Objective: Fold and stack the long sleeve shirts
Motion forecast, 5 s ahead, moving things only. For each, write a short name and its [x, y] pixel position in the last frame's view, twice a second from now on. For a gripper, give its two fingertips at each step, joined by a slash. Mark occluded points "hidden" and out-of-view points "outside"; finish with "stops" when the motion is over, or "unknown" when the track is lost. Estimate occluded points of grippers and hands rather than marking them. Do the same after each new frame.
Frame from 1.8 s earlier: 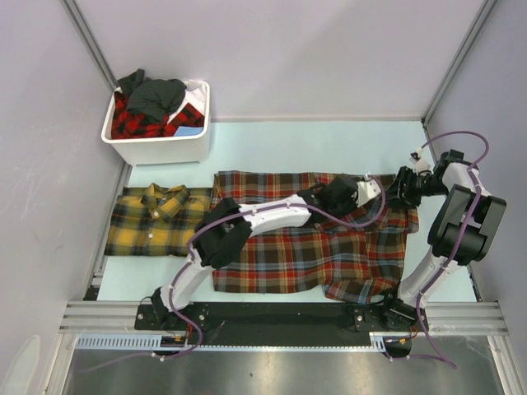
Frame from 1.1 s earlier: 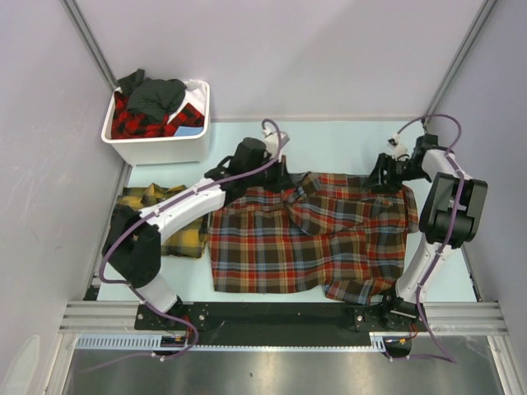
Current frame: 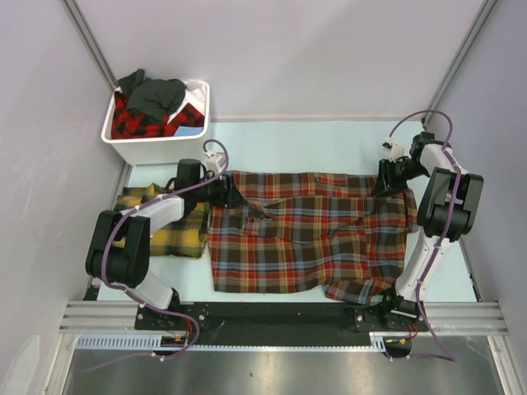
brown and red plaid shirt: [313, 234] [313, 234] [313, 234] [313, 234] [313, 234] [313, 234] [313, 234] [313, 234] [313, 234] [314, 222] [315, 201]
robot's left gripper: [237, 199]/[248, 202] [253, 189]/[265, 197] [247, 203]/[256, 209] [253, 197]/[253, 197] [248, 190]/[248, 190] [249, 185]/[249, 185] [239, 159]/[249, 170] [233, 170]/[240, 182] [230, 174]/[233, 181] [234, 168]/[234, 168] [234, 133]/[237, 137]
robot's right gripper: [372, 195]/[377, 196] [366, 196]/[373, 196] [365, 202]/[369, 201] [369, 194]/[369, 194] [366, 191]/[366, 191] [371, 192]/[371, 192] [382, 166]/[394, 162] [377, 174]/[387, 167] [378, 180]/[379, 180] [383, 169]/[383, 169] [380, 133]/[393, 125]

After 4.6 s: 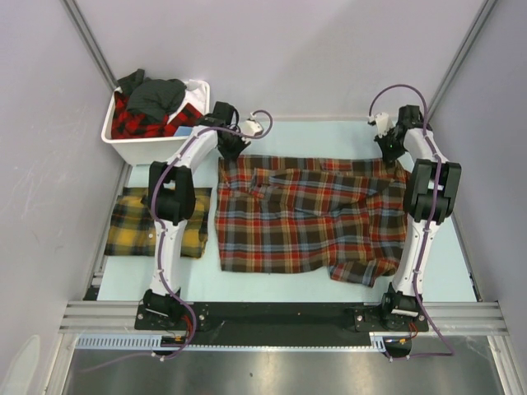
brown and red plaid shirt: [315, 216] [315, 197] [315, 190] [315, 190] [315, 190] [315, 178] [313, 170] [313, 170] [313, 170] [314, 181] [315, 194]
robot's left gripper: [236, 160]/[236, 160] [228, 127]/[239, 139] [240, 188]/[247, 204] [242, 226]/[247, 243] [241, 230]/[243, 247] [242, 215]/[242, 215] [243, 180]/[243, 180] [244, 176]/[244, 176] [243, 179]/[243, 179] [238, 202]/[238, 202] [232, 248]/[232, 252]
robot's right gripper: [385, 160]/[385, 160] [378, 139]/[399, 127] [398, 204]/[415, 190] [364, 254]/[373, 236] [370, 241]/[372, 239] [369, 198]/[369, 198] [357, 158]/[364, 149] [355, 180]/[365, 173] [356, 188]/[356, 188] [389, 212]/[389, 212] [406, 247]/[407, 246]

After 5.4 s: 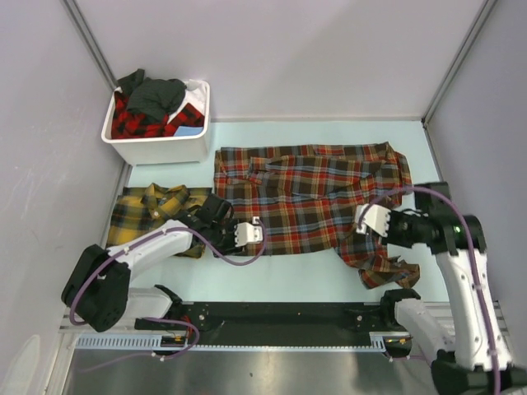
brown and red plaid shirt: [316, 204] [316, 204] [316, 204] [317, 205] [317, 206] [317, 206] [317, 206] [317, 206] [317, 198] [315, 186] [314, 179]
robot's left gripper: [232, 241]/[233, 253] [231, 234]/[235, 253] [231, 240]/[233, 258] [229, 245]/[231, 261] [231, 247]/[232, 262] [232, 247]/[232, 263] [231, 249]/[231, 266] [235, 252]/[235, 261] [233, 250]/[233, 250] [235, 203]/[235, 203] [236, 181]/[236, 181]
robot's right gripper: [383, 233]/[383, 232] [387, 227]/[395, 220] [379, 235]/[391, 236] [393, 249]/[393, 249] [392, 260]/[392, 260] [413, 238]/[422, 233] [393, 269]/[398, 250] [388, 258]/[388, 258] [394, 241]/[394, 241] [386, 191]/[386, 191] [367, 156]/[367, 156]

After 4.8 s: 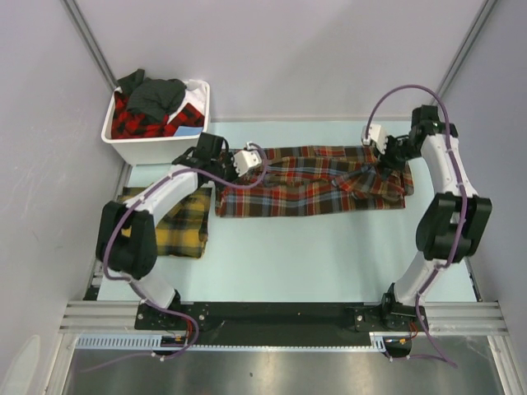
robot's left gripper: [235, 182]/[235, 182] [234, 180]/[234, 180] [235, 180]/[235, 180] [236, 179]/[236, 179] [235, 191]/[235, 191] [235, 203]/[235, 203] [234, 187]/[234, 187] [233, 186]/[233, 186] [223, 181]/[229, 187] [237, 177]/[245, 189] [236, 176]/[244, 188]
robot's right gripper: [377, 166]/[377, 166] [366, 155]/[366, 155] [367, 157]/[367, 157] [370, 169]/[370, 169] [388, 183]/[388, 183] [385, 201]/[385, 201] [378, 167]/[378, 167] [375, 166]/[375, 166] [376, 165]/[385, 153] [384, 208]/[396, 197] [381, 181]/[381, 181]

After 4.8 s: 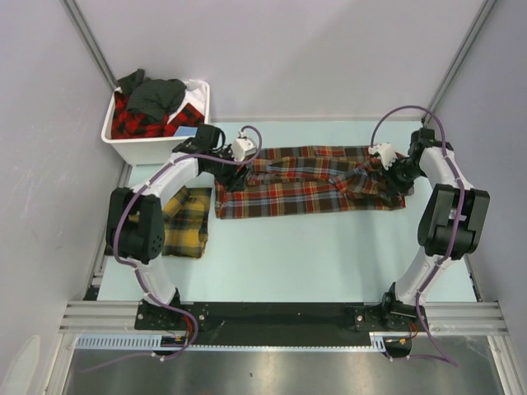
robot's left gripper: [236, 177]/[244, 189] [237, 174]/[246, 186] [244, 162]/[257, 176] [294, 141]/[306, 157] [323, 152]/[337, 164] [337, 156]/[337, 156] [333, 152]/[333, 152] stops
robot's right gripper: [387, 195]/[387, 195] [358, 158]/[358, 158] [335, 142]/[335, 142] [335, 146]/[335, 146] [335, 148]/[335, 148] [340, 139]/[342, 141] [358, 167]/[370, 152] [345, 169]/[350, 159] [346, 166]/[352, 153] [341, 172]/[344, 160] [344, 161]/[344, 161]

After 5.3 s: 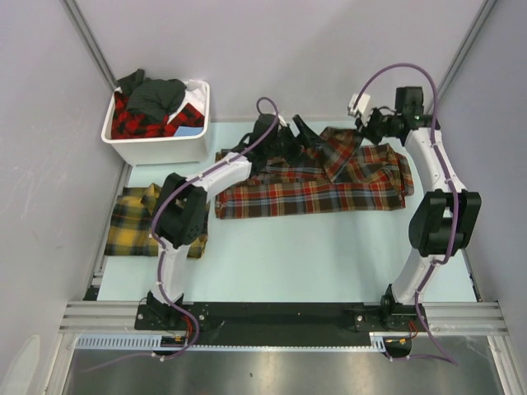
robot's left gripper: [310, 156]/[324, 142] [241, 139]/[262, 134] [230, 158]/[253, 157] [217, 159]/[240, 157] [212, 162]/[235, 159] [203, 167]/[225, 163] [202, 173]/[223, 168] [202, 175]/[224, 171] [204, 176]/[225, 173] [204, 178]/[226, 179] [245, 195]/[250, 210]
robot's right gripper: [355, 133]/[355, 133] [356, 91]/[356, 91] [335, 79]/[335, 79] [320, 108]/[320, 108] [329, 130]/[329, 130] [305, 162]/[305, 162] [288, 161]/[288, 161] [275, 165]/[275, 165] [272, 185]/[272, 185] [267, 186]/[274, 175] [356, 181]/[361, 181]

